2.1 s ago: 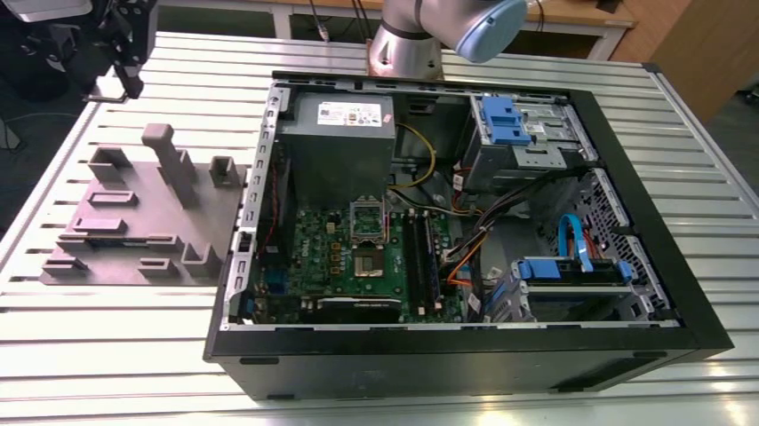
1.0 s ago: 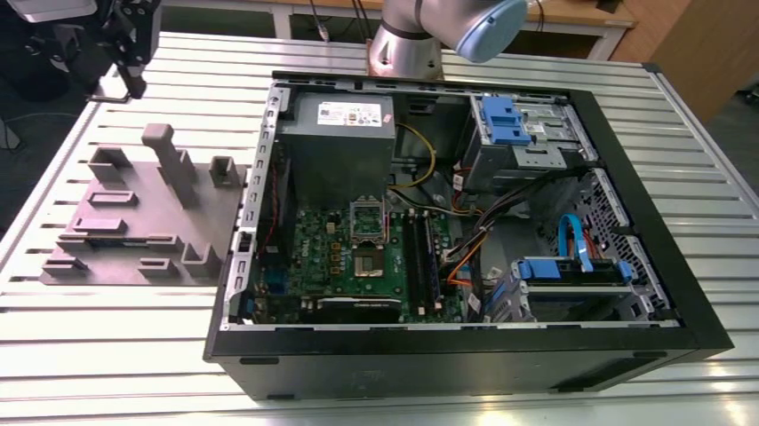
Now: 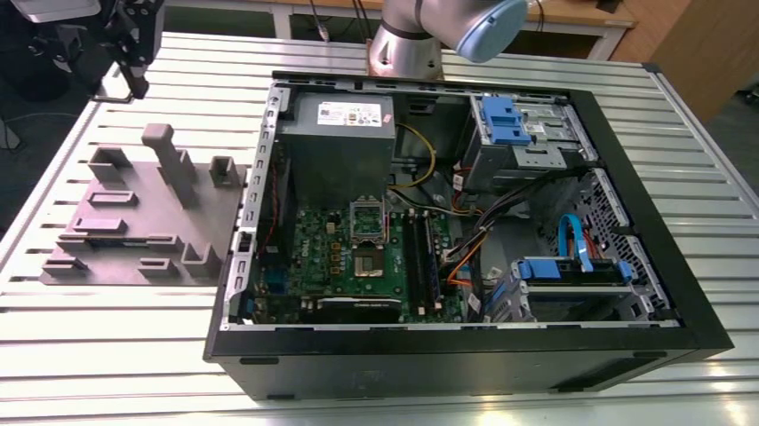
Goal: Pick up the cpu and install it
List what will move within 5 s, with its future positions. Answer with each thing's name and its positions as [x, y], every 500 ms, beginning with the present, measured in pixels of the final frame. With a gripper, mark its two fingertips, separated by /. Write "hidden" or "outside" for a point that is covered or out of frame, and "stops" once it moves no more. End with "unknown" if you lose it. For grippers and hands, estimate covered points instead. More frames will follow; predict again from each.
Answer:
silver square CPU: [114, 89] [115, 89] [117, 89] [119, 89] [119, 89] [120, 89] [123, 89] [130, 90] stops
gripper: [139, 99]/[98, 96] [140, 99]/[100, 96] [141, 99]/[101, 96] [143, 99]/[102, 96] [144, 99]/[104, 96] [144, 99]/[104, 96] [146, 99]/[106, 96] [156, 99]/[116, 96] stops

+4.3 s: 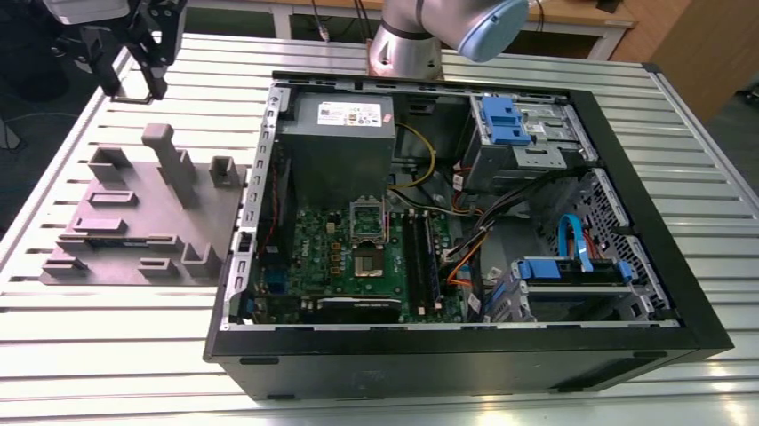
silver square CPU: [133, 90] [134, 90] [134, 90] [135, 90] [136, 90] [138, 90] [140, 90] [142, 90] [145, 90] [148, 90] [152, 91]
gripper: [157, 99]/[117, 97] [158, 99]/[118, 97] [158, 99]/[118, 97] [159, 99]/[119, 97] [160, 99]/[120, 97] [161, 99]/[121, 97] [162, 99]/[122, 97] [164, 99]/[124, 97] [167, 99]/[127, 97] [172, 99]/[132, 97] [175, 100]/[136, 97]

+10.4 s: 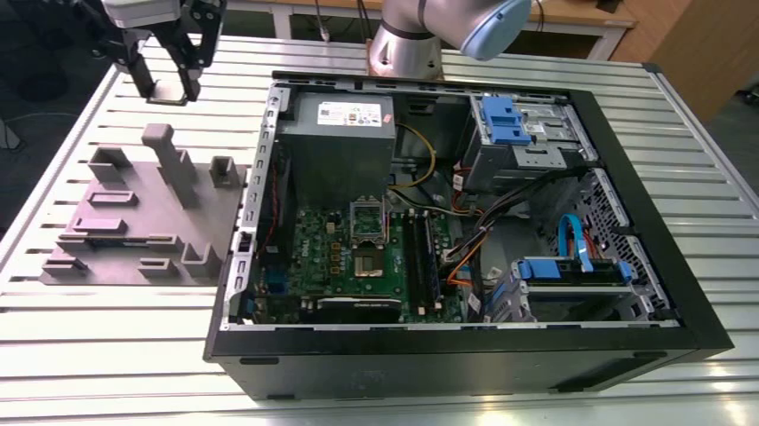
silver square CPU: [168, 91] [170, 91] [171, 92] [174, 92] [177, 92] [179, 92] [179, 95] [182, 96] [189, 97] [196, 97] [198, 98]
gripper: [191, 100]/[152, 98] [192, 100]/[153, 98] [193, 100]/[154, 98] [196, 100]/[157, 98] [200, 100]/[160, 98] [202, 101]/[163, 98] [202, 102]/[163, 100] [202, 105]/[163, 102] [210, 105]/[170, 103] [218, 105]/[179, 103] [221, 106]/[181, 103]

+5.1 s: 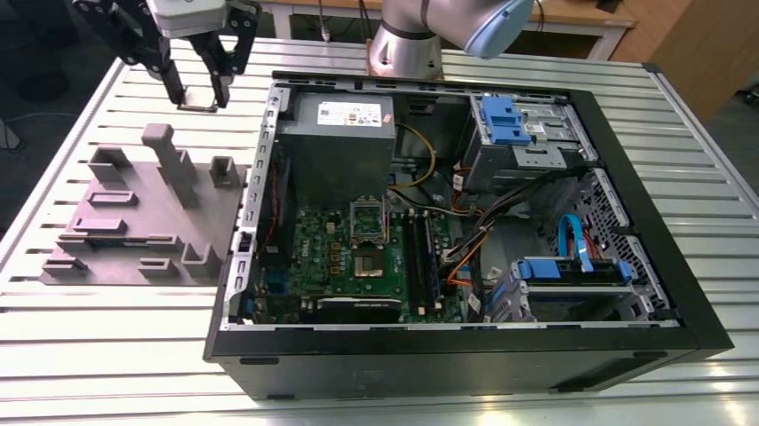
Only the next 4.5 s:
silver square CPU: [198, 98] [200, 99] [203, 101] [205, 101] [207, 101] [209, 101] [211, 101] stops
gripper: [221, 106]/[181, 104] [221, 108]/[181, 106] [225, 109]/[186, 106] [228, 109]/[189, 106] [228, 109]/[189, 106] [231, 109]/[192, 106] [233, 109]/[194, 106] stops

